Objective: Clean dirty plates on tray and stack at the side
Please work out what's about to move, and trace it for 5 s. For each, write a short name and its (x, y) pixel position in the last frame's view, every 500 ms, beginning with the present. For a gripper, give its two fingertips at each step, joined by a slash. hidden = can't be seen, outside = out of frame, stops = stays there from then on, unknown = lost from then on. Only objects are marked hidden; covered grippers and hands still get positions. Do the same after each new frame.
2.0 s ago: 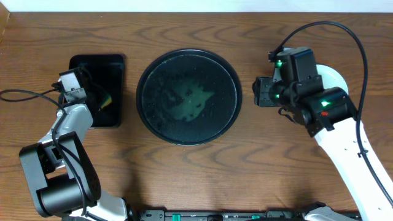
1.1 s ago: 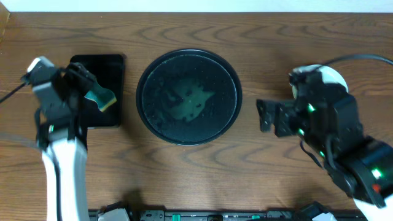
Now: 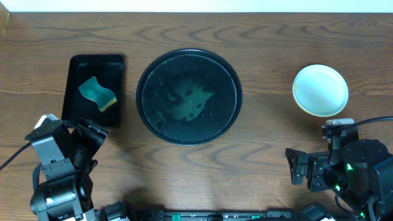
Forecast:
robot's left gripper: (79, 132)/(96, 113) (79, 132)/(96, 113) (79, 132)/(96, 113) (79, 133)/(96, 113) (79, 132)/(96, 113) (79, 132)/(96, 113) (79, 133)/(96, 113) (79, 133)/(96, 113) (74, 137)/(92, 118) (89, 136)/(112, 125) (103, 131)/(125, 124)
robot's right gripper: (288, 151)/(327, 146) (288, 148)/(327, 143) (290, 134)/(324, 132) (283, 126)/(315, 121) (293, 125)/(325, 125) stops

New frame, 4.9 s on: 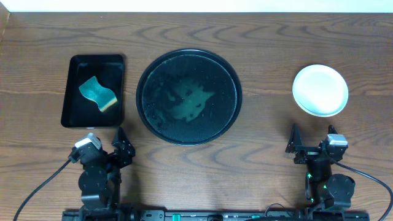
robot's left gripper: (101, 131)/(123, 124) (108, 128)/(132, 124) (107, 124)/(131, 121) stops

